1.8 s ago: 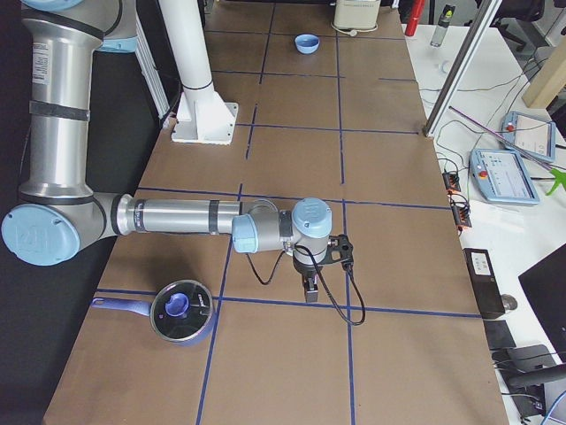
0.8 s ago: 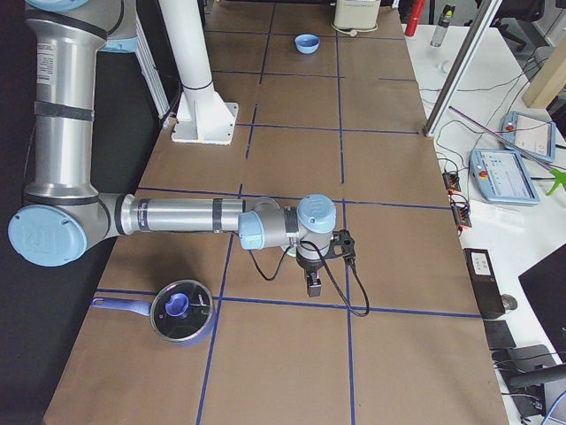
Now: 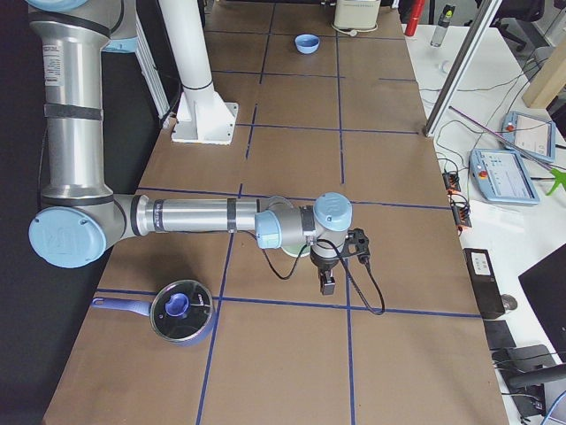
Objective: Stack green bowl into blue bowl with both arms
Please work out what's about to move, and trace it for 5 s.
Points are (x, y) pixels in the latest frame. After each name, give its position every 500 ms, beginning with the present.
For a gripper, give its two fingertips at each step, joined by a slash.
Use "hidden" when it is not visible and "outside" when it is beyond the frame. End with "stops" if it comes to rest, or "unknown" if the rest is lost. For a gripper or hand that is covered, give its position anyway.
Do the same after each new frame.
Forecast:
blue bowl: (307, 43) (307, 43) (307, 43) (312, 47) (323, 56) (325, 73) (307, 110) (301, 120) stops
left gripper: outside outside outside (312, 44)/(312, 40) (321, 52)/(321, 48) (323, 68)/(323, 64) (305, 104)/(305, 101) (299, 114)/(299, 110) (314, 95)/(314, 91) (328, 76)/(328, 71) outside
right gripper: (327, 295)/(326, 288) (328, 294)/(327, 287) (329, 294)/(328, 287) (329, 293)/(328, 286) (329, 292)/(328, 285) (329, 290)/(328, 283) (329, 287)/(328, 281) (330, 286)/(329, 280) (332, 284)/(331, 277) (333, 281)/(332, 275) (330, 279)/(329, 272)

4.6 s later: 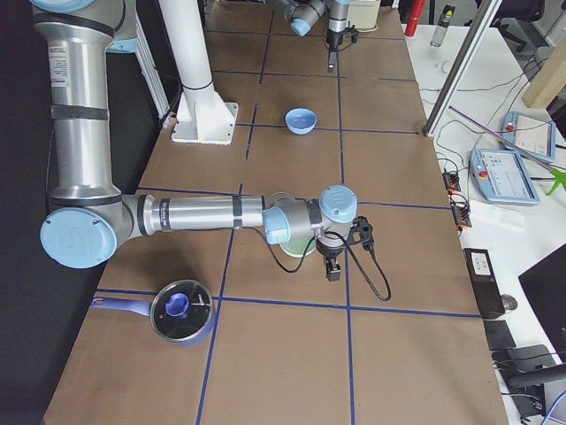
green bowl: (296, 242) (296, 242) (296, 242) (296, 242) (296, 242) (296, 242) (299, 235) (302, 214) (307, 162) (312, 114) (303, 113)
right gripper: (333, 281)/(333, 274) (329, 278)/(328, 272) (324, 276)/(324, 269) (317, 274)/(317, 267) (307, 274)/(307, 267) (297, 274)/(296, 267) (299, 262)/(299, 257) (301, 237)/(301, 232) (302, 179)/(303, 175) (303, 125)/(305, 122) (295, 121)/(297, 118)

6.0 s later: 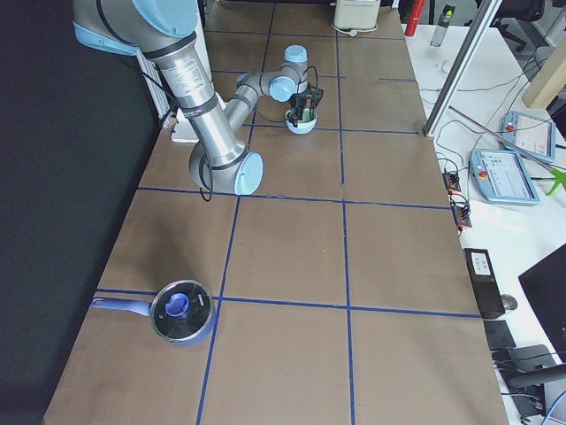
right gripper: (294, 126)/(295, 122) (314, 167)/(317, 162) (335, 208)/(338, 202) (356, 249)/(359, 243) (340, 271)/(343, 265) (322, 292)/(323, 286) (306, 310)/(306, 303) stops

